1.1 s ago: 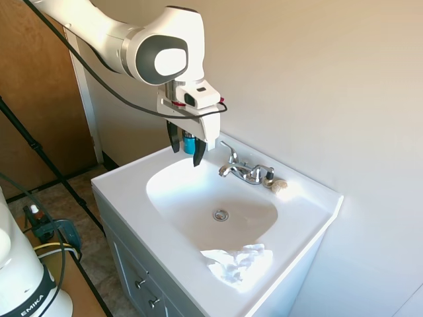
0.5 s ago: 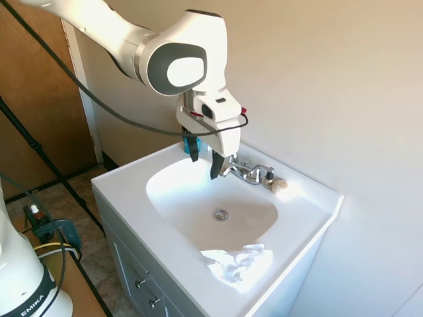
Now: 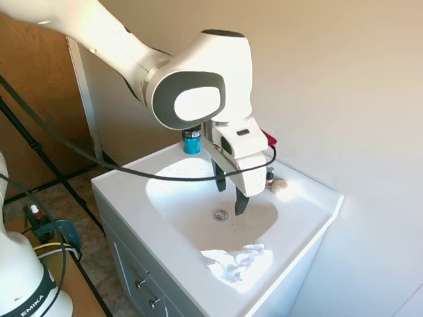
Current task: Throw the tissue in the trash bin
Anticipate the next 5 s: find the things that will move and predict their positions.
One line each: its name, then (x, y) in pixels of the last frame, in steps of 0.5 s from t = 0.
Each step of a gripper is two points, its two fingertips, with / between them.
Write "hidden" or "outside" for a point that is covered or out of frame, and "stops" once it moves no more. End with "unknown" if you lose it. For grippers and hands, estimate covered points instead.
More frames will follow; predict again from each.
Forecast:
crumpled white tissue: (238, 265) (238, 265) (238, 265) (238, 265) (236, 256) (235, 255) (235, 230) (204, 174) (152, 136) (140, 135) (134, 140)
gripper: (238, 209)/(222, 188) (252, 256)/(238, 228) (253, 275)/(240, 246) (255, 275)/(241, 247) (250, 266)/(240, 246) (247, 259)/(242, 250) (248, 237)/(247, 237) (217, 175)/(217, 175) (157, 133)/(157, 133) (133, 125)/(133, 125) (129, 141)/(129, 141)

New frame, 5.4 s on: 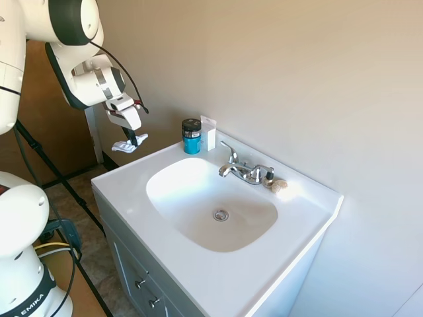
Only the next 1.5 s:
gripper: (137, 145)/(137, 145) (141, 147)/(138, 145) (140, 148)/(134, 145) (126, 129)/(118, 125)

